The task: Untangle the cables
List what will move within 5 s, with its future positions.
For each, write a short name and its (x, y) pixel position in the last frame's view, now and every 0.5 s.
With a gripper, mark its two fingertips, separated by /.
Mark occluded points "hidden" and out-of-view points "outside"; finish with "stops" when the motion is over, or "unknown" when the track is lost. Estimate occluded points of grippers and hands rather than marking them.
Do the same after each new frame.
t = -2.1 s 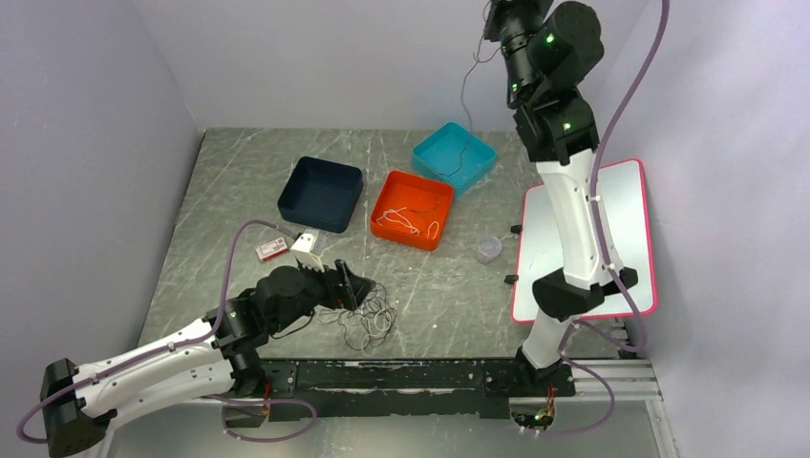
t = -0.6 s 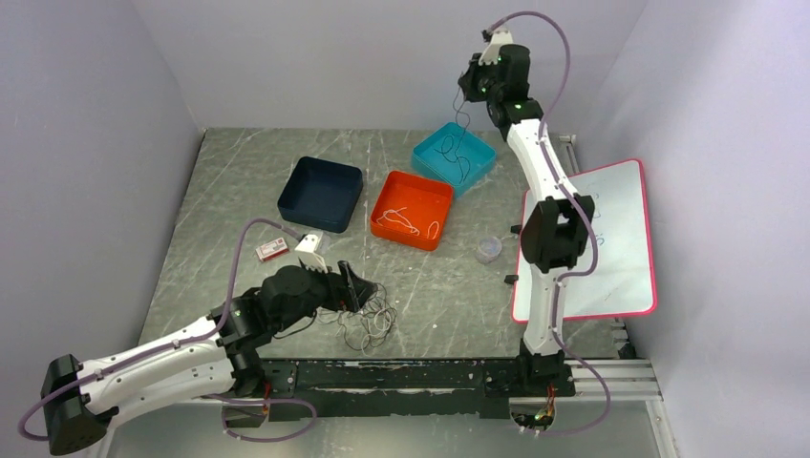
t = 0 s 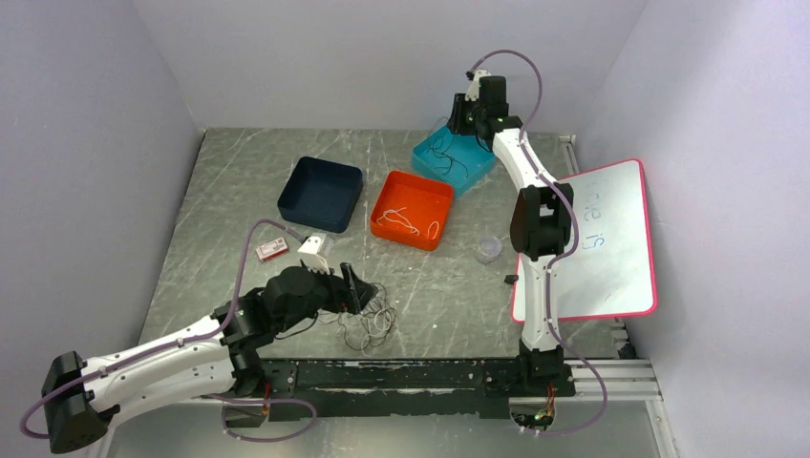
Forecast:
orange tray: (411, 210) (411, 210) (411, 210) (411, 210) (411, 210) (402, 200) (402, 187) (397, 194) (394, 200) stops
teal tray: (453, 158) (453, 158) (453, 158) (452, 161) (451, 163) (448, 167) (465, 174) (465, 190) (464, 200) stops
thin black cable: (447, 153) (448, 157) (448, 158) (449, 161) (449, 163) (448, 167) (462, 171) (464, 185) (466, 192) stops
white cable: (406, 223) (406, 223) (406, 223) (406, 223) (406, 223) (387, 209) (385, 188) (379, 192) (376, 199) stops
robot's left gripper: (349, 282)/(376, 288) (350, 283)/(377, 289) (350, 284)/(377, 291) (350, 285)/(376, 291) (350, 286)/(377, 293) (349, 286)/(375, 293) (343, 287)/(370, 293) (341, 286)/(369, 290) (339, 287)/(368, 290) (328, 284)/(360, 284) (321, 285)/(354, 283)
robot's right gripper: (448, 126)/(457, 126) (454, 147)/(465, 147) (438, 168)/(457, 165) (426, 185)/(446, 176) (430, 191)/(444, 183) (430, 189)/(433, 187) (436, 188)/(437, 188) (430, 202)/(431, 202) (423, 209)/(430, 211) (427, 194)/(445, 196) (379, 240)/(395, 242)

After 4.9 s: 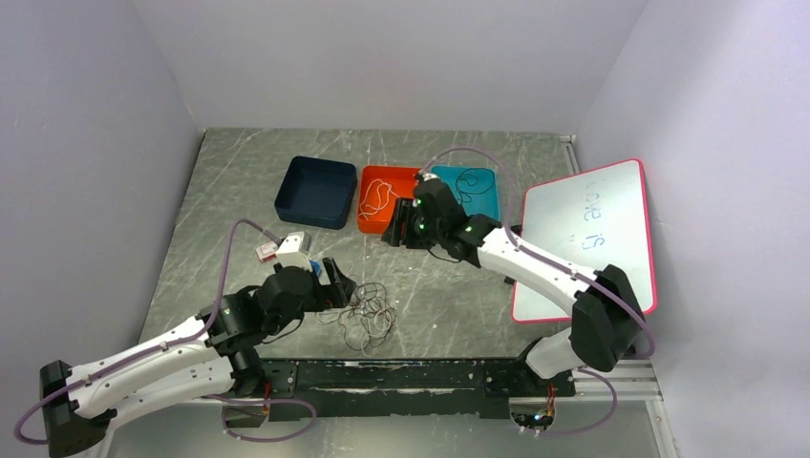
white cable: (366, 319) (366, 319) (366, 319) (366, 319) (366, 315) (367, 313) (367, 312) (368, 311) (370, 297) (372, 263) (375, 225)
robot's left gripper: (322, 285)/(354, 283) (320, 283)/(353, 283) (319, 283)/(352, 283) (318, 280)/(353, 280) (318, 262)/(351, 267) (329, 245)/(361, 263) (342, 240)/(374, 259) (351, 238)/(382, 258) (355, 258)/(382, 274) (370, 274)/(393, 288) (370, 287)/(390, 300)
robot's right gripper: (383, 237)/(399, 239) (353, 257)/(369, 261) (344, 261)/(357, 264) (348, 266)/(349, 266) (345, 238)/(345, 238) (347, 228)/(347, 228) (352, 231)/(352, 231) (353, 231)/(353, 231) (360, 223)/(360, 223) (361, 210)/(361, 210) (382, 148)/(382, 148)

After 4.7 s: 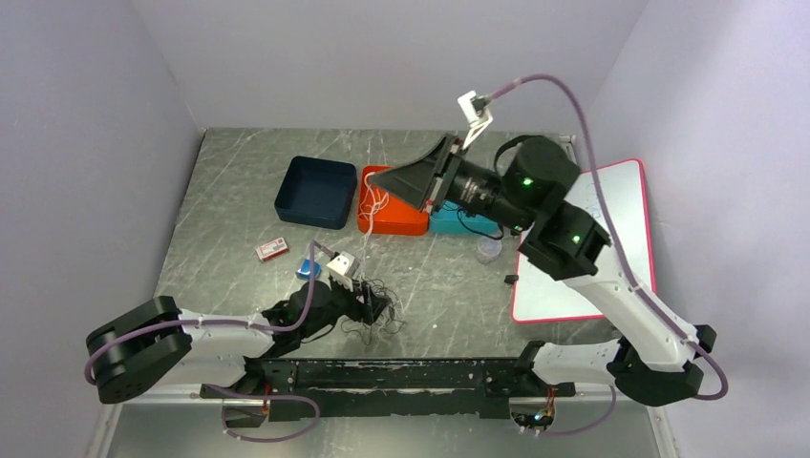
white cable: (372, 243) (378, 209) (408, 184) (442, 166) (502, 151) (462, 172) (421, 165) (407, 164) (399, 173) (392, 183) (389, 195)
robot's left gripper: (370, 285)/(390, 298) (370, 288)/(390, 300) (374, 300)/(376, 301) (369, 298)/(377, 303) (361, 299)/(376, 307) (354, 292)/(377, 302) (342, 288)/(369, 296) (338, 291)/(365, 299) stops
robot's right gripper: (371, 177)/(371, 177) (383, 128)/(383, 128) (437, 81)/(437, 81) (485, 68)/(485, 68) (544, 57)/(544, 57) (492, 75)/(492, 75) (424, 71)/(424, 71) (413, 66)/(413, 66) (399, 87)/(399, 87) (396, 125)/(396, 125) (393, 164)/(394, 164)

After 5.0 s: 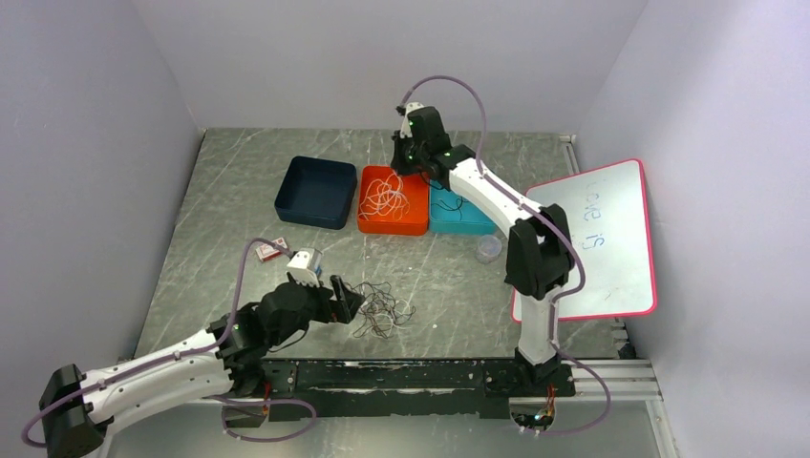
white cable: (383, 314) (383, 314) (383, 314) (383, 314) (383, 314) (383, 314) (383, 314) (383, 312) (380, 296) (377, 281) (374, 272)
tangle of thin dark cables: (381, 309) (381, 309) (381, 309) (381, 309) (381, 309) (381, 309) (381, 309) (381, 307) (383, 299) (385, 290) (384, 288)
robot's left gripper: (334, 291)/(363, 296) (331, 293)/(361, 298) (329, 286)/(360, 291) (329, 284)/(361, 288) (337, 285)/(369, 291) (344, 285)/(374, 291) (345, 284)/(375, 289) (344, 285)/(374, 290) (346, 275)/(374, 284) (351, 248)/(378, 268) (361, 235)/(391, 257)
robot's right gripper: (393, 166)/(393, 166) (395, 194)/(401, 193) (401, 178)/(419, 174) (419, 203)/(439, 198) (421, 270)/(438, 266) (412, 294)/(424, 290) (402, 307)/(412, 302) (403, 306)/(404, 305) (394, 261)/(394, 261) (383, 241)/(383, 241) (377, 234)/(377, 234)

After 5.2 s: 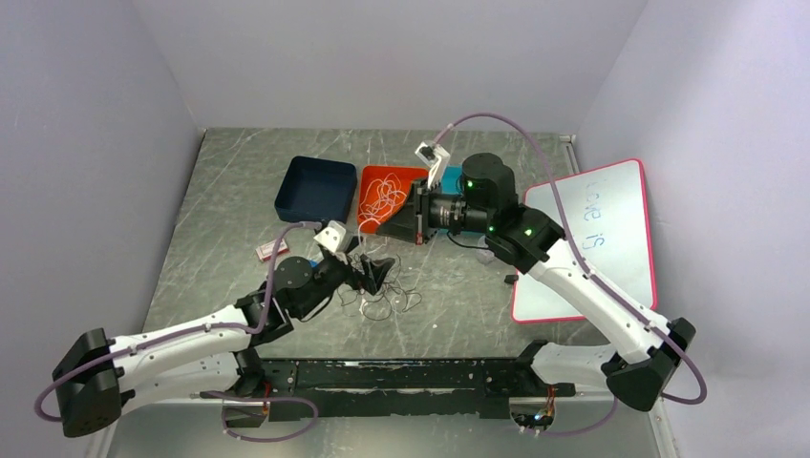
white cable: (373, 268) (385, 244) (386, 212) (403, 173) (430, 147) (493, 119) (534, 112) (516, 136) (440, 143) (400, 163) (406, 160)
robot's left gripper: (363, 237)/(393, 258) (370, 264)/(396, 282) (379, 282)/(402, 297) (382, 296)/(395, 305) (385, 305)/(386, 306) (380, 309)/(381, 309) (378, 309)/(379, 309) (382, 299)/(383, 299) (379, 315)/(380, 316) (367, 319)/(368, 320) (365, 320)/(366, 321)
robot's right gripper: (377, 229)/(377, 229) (391, 203)/(391, 203) (397, 167)/(397, 167) (431, 107)/(431, 107) (461, 72)/(461, 72) (558, 41)/(558, 41) (632, 38)/(632, 38) (572, 55)/(572, 55) (455, 77)/(455, 77) (415, 85)/(415, 85) (410, 94)/(410, 94)

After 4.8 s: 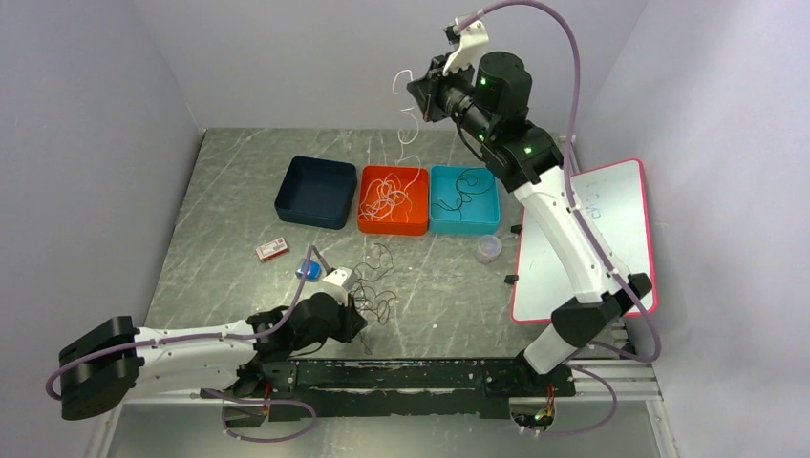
white cable: (406, 154) (405, 172) (401, 189) (397, 198) stops
tangle of thin dark cables: (373, 290) (373, 289) (373, 288) (373, 288) (373, 288) (372, 288) (371, 290) (370, 293) (370, 295) (381, 284) (389, 278)
robot's left gripper: (365, 320)/(366, 321) (365, 320)/(366, 321) (364, 322)/(365, 322) (364, 322)/(365, 323) (361, 318)/(369, 321) (353, 297)/(370, 302) (340, 286)/(358, 292) (341, 287)/(355, 292) (340, 287)/(353, 292) (338, 285)/(354, 291) (329, 276)/(349, 283)
robot's right gripper: (410, 85)/(410, 85) (412, 124)/(412, 124) (404, 150)/(404, 150) (403, 192)/(403, 192) (402, 192)/(413, 190) (418, 185)/(437, 180) (422, 237)/(438, 233) (392, 268)/(406, 262) (382, 258)/(389, 255) (409, 233)/(409, 233) (443, 246)/(443, 246)

